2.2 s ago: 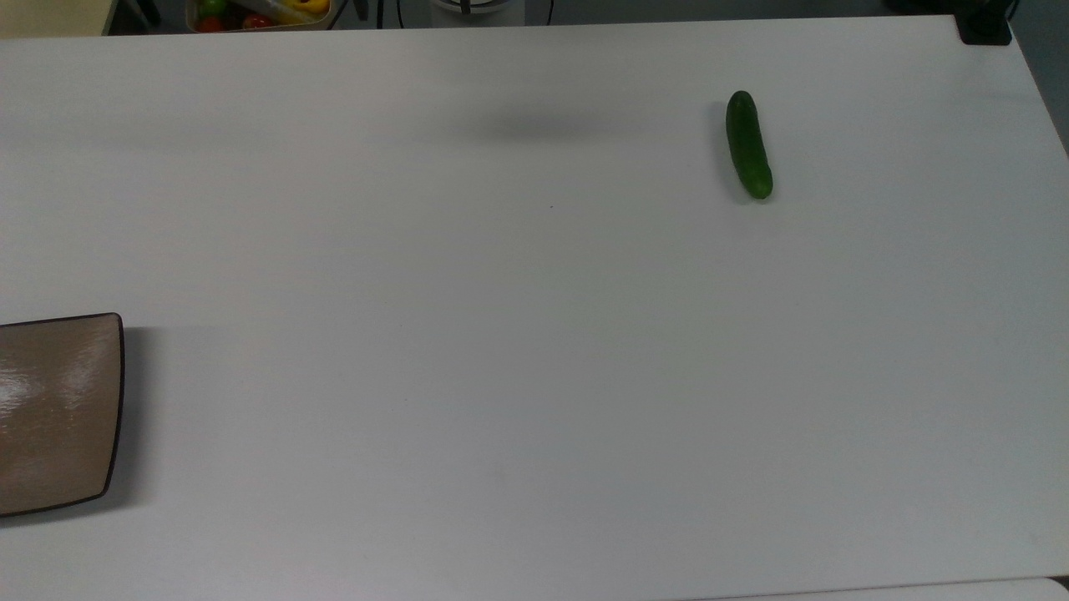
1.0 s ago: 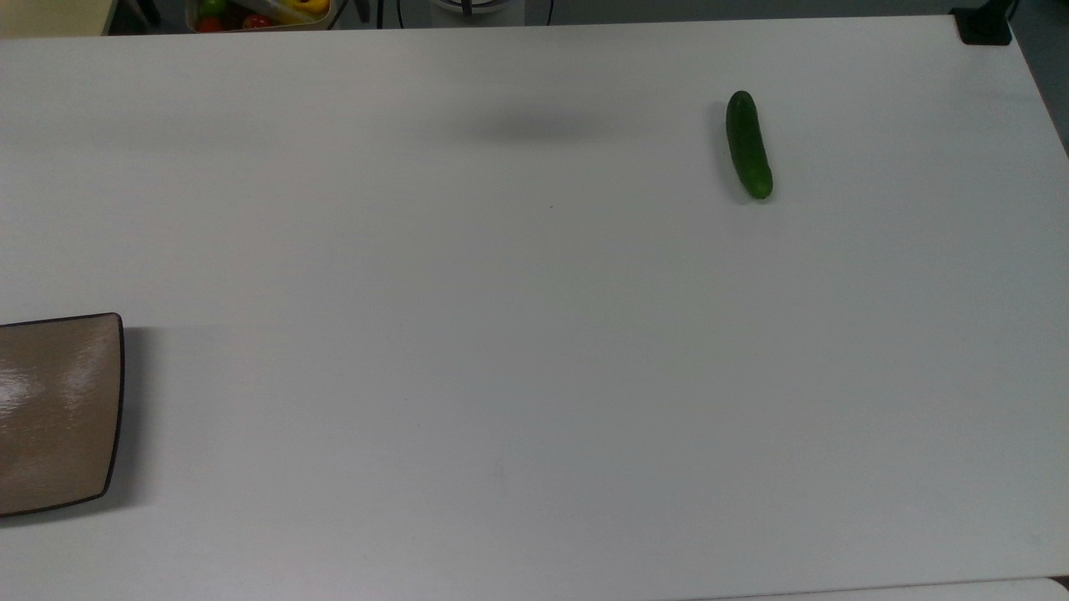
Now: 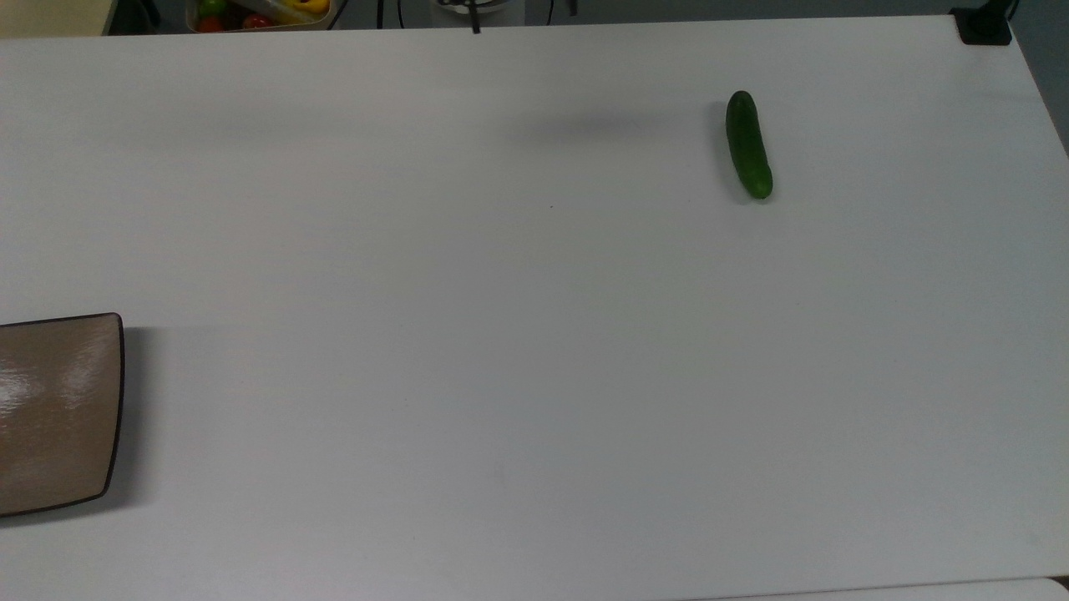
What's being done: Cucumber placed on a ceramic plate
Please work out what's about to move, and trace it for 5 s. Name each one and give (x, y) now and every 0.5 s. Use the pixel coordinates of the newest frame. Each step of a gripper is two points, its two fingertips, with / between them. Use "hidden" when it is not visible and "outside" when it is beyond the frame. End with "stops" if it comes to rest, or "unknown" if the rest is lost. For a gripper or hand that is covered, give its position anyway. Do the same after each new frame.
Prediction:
green cucumber: (747, 145) (747, 145) (747, 145) (747, 145) (747, 145) (747, 145) (747, 145) (753, 147) (747, 135) (698, 87) (596, 58)
black two-finger gripper: (476, 32)/(573, 15) (580, 44)/(673, 23) (692, 63)/(779, 44) (730, 98)/(809, 84) (730, 140)/(800, 132) (719, 143)/(786, 133) (723, 149)/(772, 142) (729, 152)/(765, 144) (721, 139)/(759, 129) (670, 90)/(714, 77) (570, 60)/(613, 49)

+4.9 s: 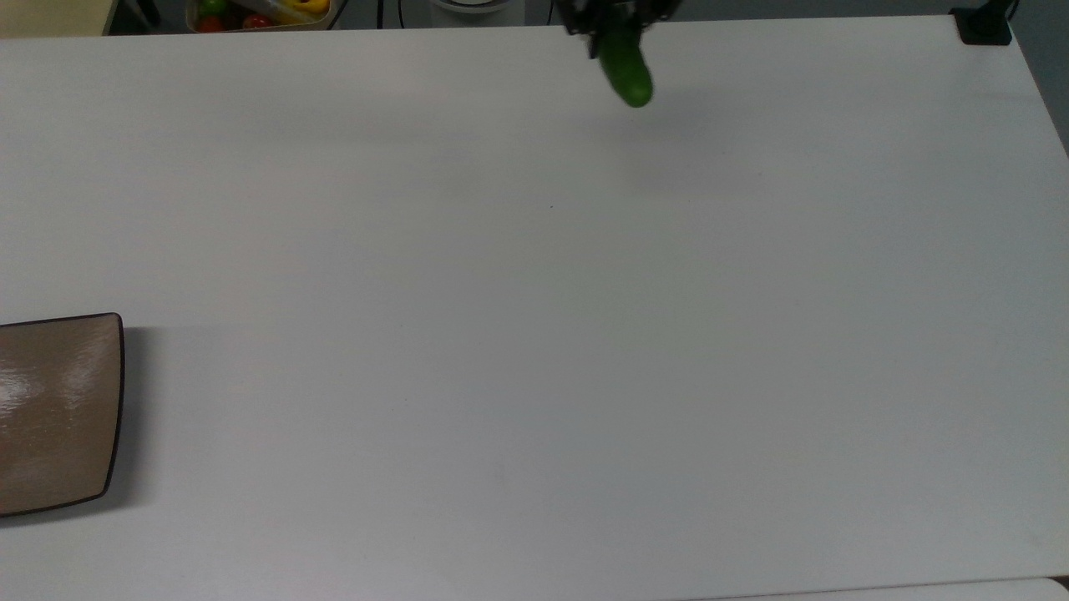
green cucumber: (620, 55) (514, 71) (381, 114) (229, 228) (105, 298) (41, 349) (21, 371) (26, 421) stops
black two-finger gripper: (593, 57)/(636, 45) (489, 74)/(533, 64) (357, 118)/(403, 111) (207, 230)/(256, 235) (89, 291)/(137, 308) (30, 341)/(76, 361) (13, 362)/(56, 384) (1, 366)/(71, 386) (0, 353)/(64, 374) (9, 259)/(59, 276) (82, 72)/(185, 80)

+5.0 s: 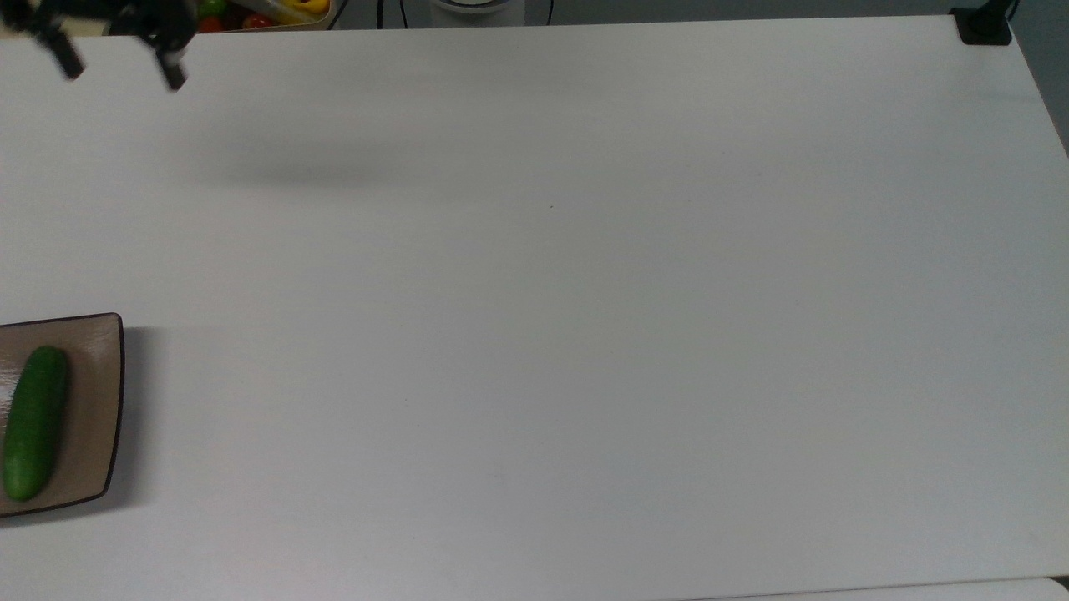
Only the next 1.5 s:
green cucumber: (35, 422) (28, 424) (19, 426) (10, 427)
black two-finger gripper: (75, 77)/(177, 87) outside outside (339, 32)/(444, 22)

